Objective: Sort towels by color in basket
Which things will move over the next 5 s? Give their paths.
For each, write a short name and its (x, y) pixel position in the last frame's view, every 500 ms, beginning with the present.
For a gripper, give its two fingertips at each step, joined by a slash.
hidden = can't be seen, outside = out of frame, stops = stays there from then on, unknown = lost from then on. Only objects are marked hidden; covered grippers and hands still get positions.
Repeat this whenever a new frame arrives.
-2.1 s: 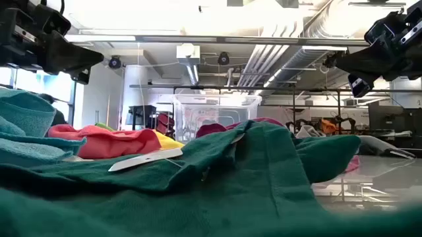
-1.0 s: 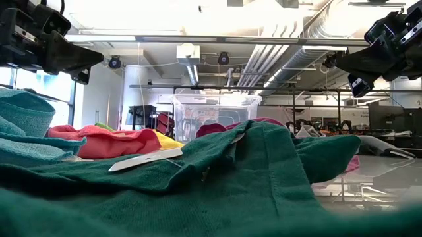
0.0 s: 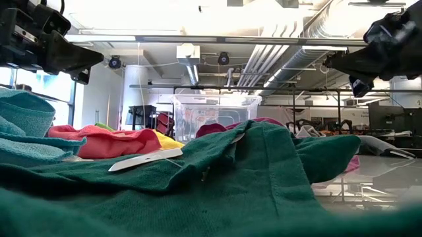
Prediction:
grey towel: (353, 143) (353, 143) (353, 143) (353, 143) (352, 143) (351, 136) (352, 129) (354, 128) (357, 133) (356, 141) (344, 126)
robot's right gripper: (328, 64)/(328, 64) (311, 41)/(311, 41) (297, 96)/(302, 95) (305, 135)/(317, 131) (308, 157)/(315, 155) (319, 129)/(319, 129) (346, 77)/(346, 77) (350, 96)/(357, 91) (317, 93)/(326, 92) (312, 134)/(322, 131) (320, 157)/(321, 156)

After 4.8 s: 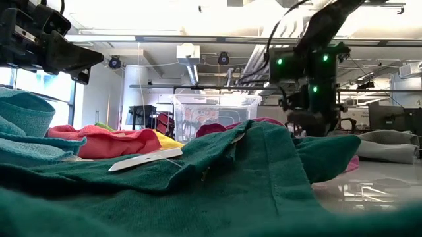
grey towel: (356, 144) (327, 99) (326, 37) hidden hidden hidden hidden (413, 157) hidden hidden hidden
robot's right gripper: (318, 156)/(322, 153) (317, 108)/(318, 108) outside outside outside outside outside outside outside outside outside/(411, 5)

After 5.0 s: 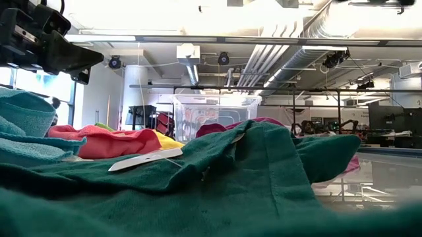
robot's right gripper: outside/(411, 5) outside outside outside (391, 104)/(391, 104) outside outside outside outside (251, 66)/(253, 70) (241, 135)/(247, 135)

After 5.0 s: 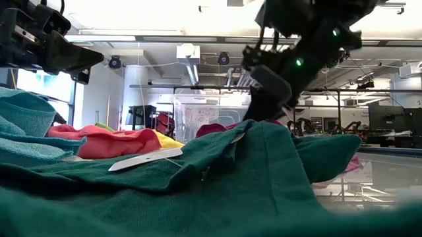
magenta towel: (272, 144) (263, 146) (267, 98) (280, 25) hidden hidden hidden hidden hidden hidden hidden
dark green towel: (201, 184) (201, 184) (201, 184) (201, 184) (201, 184) (201, 184) (201, 184) (201, 184) (202, 190) (187, 169) hidden
robot's left gripper: (101, 58)/(101, 58) (101, 58)/(101, 58) (101, 50)/(101, 50) (102, 49)/(102, 49) (102, 49)/(102, 49) (102, 42)/(102, 42) (102, 39)/(102, 39) (102, 39)/(102, 39) (102, 39)/(102, 39) (102, 37)/(102, 37) (102, 31)/(102, 31)
robot's right gripper: (241, 135)/(247, 135) (268, 170)/(271, 168) (233, 85)/(235, 86) outside outside outside outside outside (239, 160)/(203, 159) (242, 178)/(240, 177) outside

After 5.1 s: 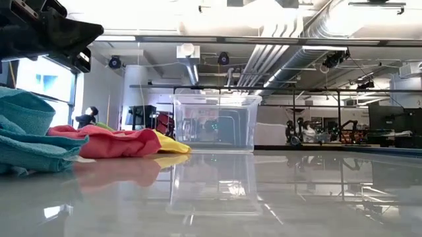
robot's left gripper: (102, 30)/(102, 30) (102, 30)/(102, 30) (102, 30)/(102, 30) (102, 30)/(102, 30) (102, 30)/(102, 30) (102, 30)/(102, 30) (102, 30)/(102, 29) (102, 29)/(102, 29) (103, 22)/(103, 22) (126, 58)/(126, 58) (129, 91)/(129, 91)
robot's right gripper: outside outside outside outside outside outside outside outside (249, 21)/(247, 29) (198, 65)/(199, 71) (190, 97)/(193, 100)

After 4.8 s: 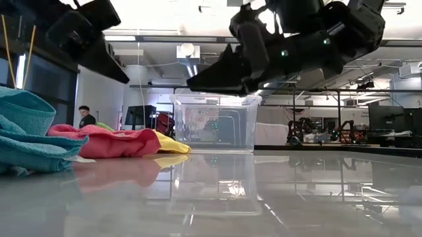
coral pink towel: (105, 142) (105, 142) (105, 142) (107, 143) (117, 141) (175, 68) (206, 32) (208, 55) (210, 78) (212, 101) (213, 102)
robot's left gripper: (128, 82)/(128, 82) (133, 100)/(133, 100) (128, 120)/(127, 119) (97, 148)/(101, 151) (105, 156)/(105, 156) (171, 57)/(171, 57) (201, 27)/(201, 27) (205, 70)/(205, 71) (205, 86)/(206, 88) stops
robot's right gripper: (188, 84)/(191, 88) (192, 102)/(194, 102) (193, 108)/(195, 108) (193, 108)/(194, 111) (200, 121)/(201, 123) (226, 143)/(227, 144) (225, 141)/(227, 142) (223, 139)/(225, 140) stops

